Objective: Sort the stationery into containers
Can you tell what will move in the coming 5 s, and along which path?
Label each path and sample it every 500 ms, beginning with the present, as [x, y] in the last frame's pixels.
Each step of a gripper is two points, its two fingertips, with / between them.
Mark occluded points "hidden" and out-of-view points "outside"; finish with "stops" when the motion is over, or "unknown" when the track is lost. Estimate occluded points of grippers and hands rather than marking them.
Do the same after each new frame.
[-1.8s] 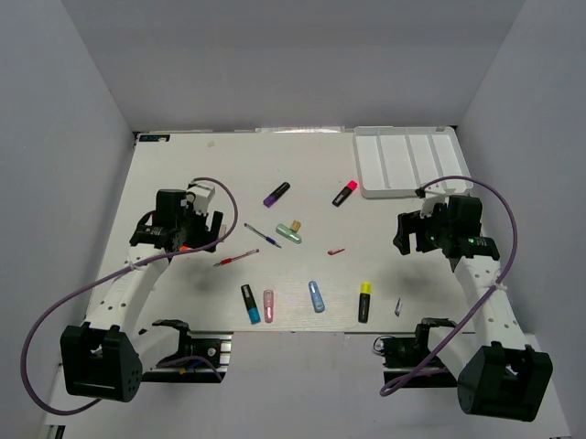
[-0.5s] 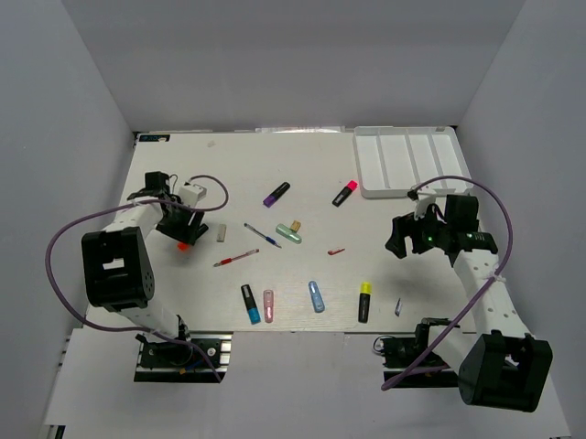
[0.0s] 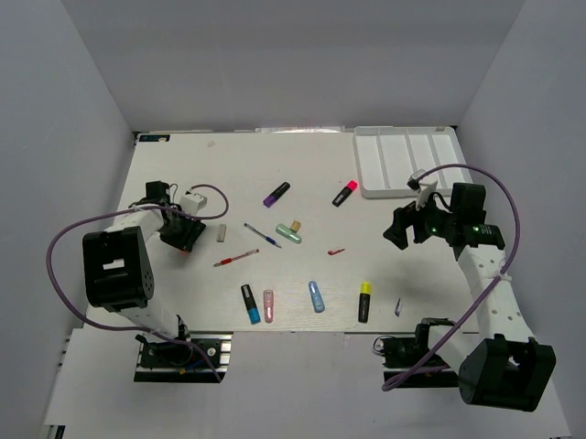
orange-capped black highlighter: [192, 238] [197, 211] [217, 196] [236, 207] hidden hidden hidden hidden [436, 144] [445, 155] [449, 166]
robot's left gripper: [181, 245]/[190, 249] [184, 242]/[191, 244] [212, 195]/[217, 197] [229, 224]/[233, 224] [236, 234]/[239, 234] [240, 236]/[244, 237] [225, 201]/[243, 208] [203, 159]/[230, 164] [217, 157]/[243, 163] [224, 160]/[249, 166] [226, 163]/[251, 170]
robot's right gripper: [384, 233]/[405, 219] [382, 229]/[401, 211] [345, 198]/[354, 170] [269, 237]/[258, 210] [253, 240]/[243, 222] [244, 232]/[239, 224] [259, 224]/[257, 220] [363, 157]/[365, 155] [443, 137]/[447, 136] [445, 151]/[448, 150] [443, 152]/[460, 149]

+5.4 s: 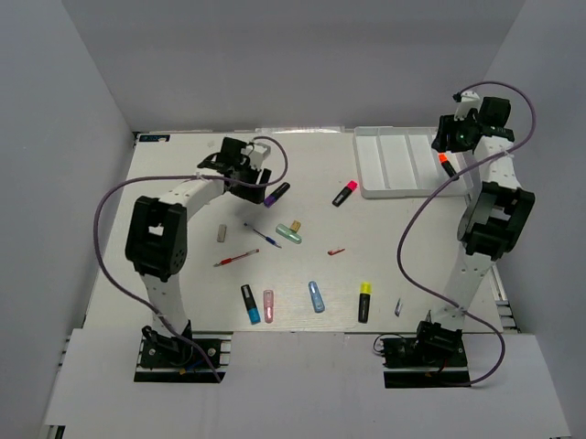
purple-capped black highlighter: [277, 194] [276, 194] [275, 192] [284, 203] [301, 210] [305, 214] [308, 219] [309, 220] hidden [450, 149] [450, 161]
robot's left gripper: [245, 191]/[263, 199] [262, 187]/[277, 194] [265, 198]/[272, 201] [277, 209]/[283, 210] [294, 218]/[297, 219] [295, 224]/[298, 224] [298, 228]/[302, 229] [280, 203]/[296, 206] [253, 187]/[274, 186] stops
robot's right gripper: [433, 145]/[447, 143] [410, 154]/[423, 147] [380, 180]/[388, 165] [347, 205]/[350, 184] [314, 216]/[310, 196] [310, 227]/[304, 212] [307, 222]/[305, 219] [324, 220]/[324, 216] [431, 138]/[434, 136] [448, 154]/[451, 153] [450, 162]/[454, 162]

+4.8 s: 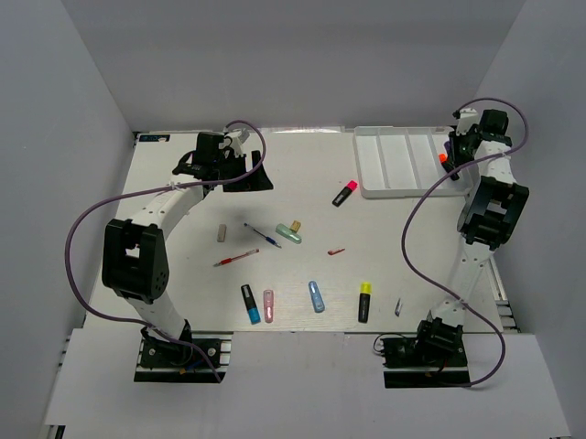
purple-capped black highlighter: [451, 156] [447, 170] [446, 171] hidden hidden hidden hidden hidden [446, 171] hidden [446, 171]
blue-capped black highlighter: [250, 304] [250, 304] [250, 304] [250, 304] [250, 304] [250, 304] [250, 304] hidden [309, 194] [315, 184] [322, 185]
robot's left gripper: [250, 188]/[272, 186] [250, 189]/[271, 188] [246, 199]/[264, 209] [237, 261]/[229, 286] [251, 276]/[234, 295] [258, 287]/[241, 301] [254, 296]/[243, 304] [250, 298]/[243, 304] [304, 201]/[310, 207] [312, 188]/[319, 188] [318, 190]/[325, 190]
robot's right gripper: [450, 161]/[453, 161] [447, 163]/[456, 161] [441, 165]/[450, 164] [434, 166]/[443, 162] [426, 182]/[435, 179] [425, 184]/[433, 182] [425, 182]/[433, 180] [416, 183]/[424, 180] [397, 160]/[406, 160] [349, 163]/[356, 165] [327, 172]/[337, 177]

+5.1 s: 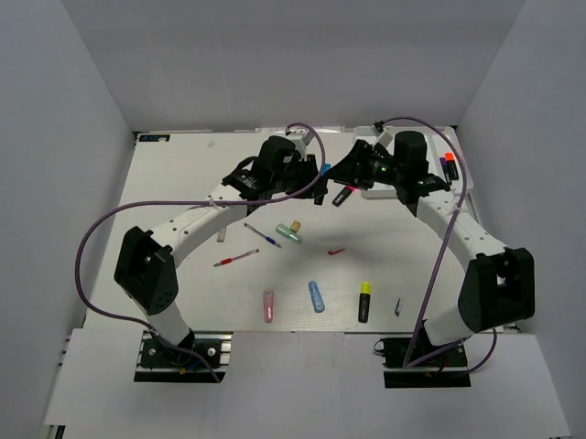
blue-capped black highlighter: [322, 185] [323, 187] [345, 175] [412, 139] [441, 137] [457, 140] [463, 146] [460, 152] [460, 157] [459, 166] hidden
robot's left gripper: [319, 189]/[326, 190] [320, 192]/[327, 192] [300, 187]/[326, 190] [276, 181]/[304, 188] [273, 180]/[300, 187] [276, 185]/[302, 192] [276, 185]/[302, 192] [276, 185]/[302, 192] [276, 185]/[302, 192] [268, 193]/[295, 199] [245, 195]/[273, 199]
robot's right gripper: [325, 174]/[334, 178] [318, 181]/[324, 183] [343, 171]/[346, 172] [439, 127]/[444, 126] [449, 137]/[454, 136] [457, 138]/[462, 137] [462, 144]/[467, 143] [458, 151]/[462, 150] [458, 156]/[466, 153] [446, 160]/[455, 158] [380, 226]/[386, 226]

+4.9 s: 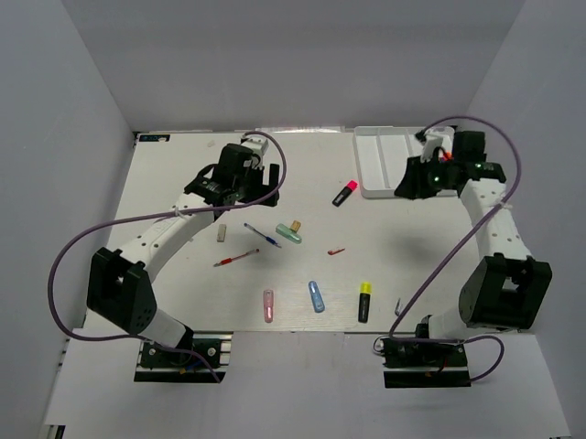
yellow-capped black highlighter: [364, 302] [364, 302] [364, 302] [364, 302] [364, 302] [363, 301] [358, 267] [352, 227] [346, 219] [364, 195] [387, 168]
robot's left gripper: [249, 191]/[277, 196] [242, 197]/[270, 200] [243, 199]/[270, 202] [243, 199]/[271, 202] [241, 198]/[268, 201] [237, 199]/[264, 201] [238, 199]/[264, 200] [238, 198]/[264, 199] [239, 195]/[265, 196] stops
robot's right gripper: [396, 194]/[403, 192] [363, 273]/[372, 275] [354, 292]/[378, 297] [358, 297]/[386, 301] [351, 289]/[374, 291] [360, 297]/[370, 297] [355, 250]/[363, 249] [350, 224]/[356, 221] [338, 217]/[351, 210] [344, 226]/[354, 222] [349, 218]/[355, 216]

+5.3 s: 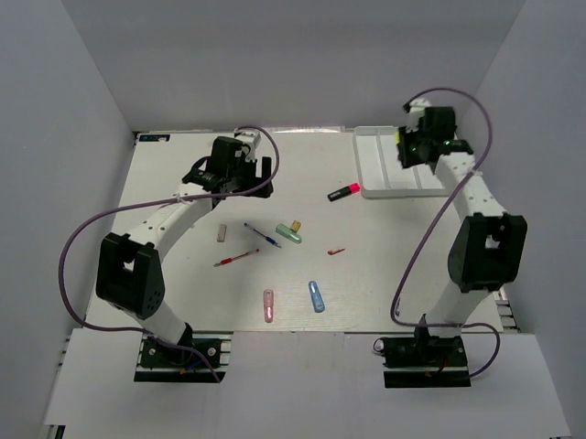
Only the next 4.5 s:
yellow-capped black highlighter: [401, 150] [429, 142] [448, 138] [444, 142] stops
pink-capped black highlighter: [343, 192] [343, 192] [343, 192] [343, 192] [343, 192] [343, 192] [343, 192] [331, 181] [317, 164] [318, 162]
robot's left gripper: [245, 185]/[271, 189] [253, 186]/[278, 190] [253, 186]/[278, 191] [256, 186]/[280, 191] [277, 174]/[296, 181] [318, 178]/[331, 192] [331, 190]/[340, 203] [310, 205]/[315, 209] [310, 167]/[316, 168] [310, 170]/[317, 171]
robot's right gripper: [401, 158]/[409, 157] [452, 141]/[460, 139] [449, 148]/[456, 147] [444, 147]/[460, 143] [442, 145]/[460, 142] [440, 135]/[457, 135] [436, 154]/[450, 157] [423, 172]/[436, 175] [366, 167]/[377, 172] [329, 156]/[340, 164]

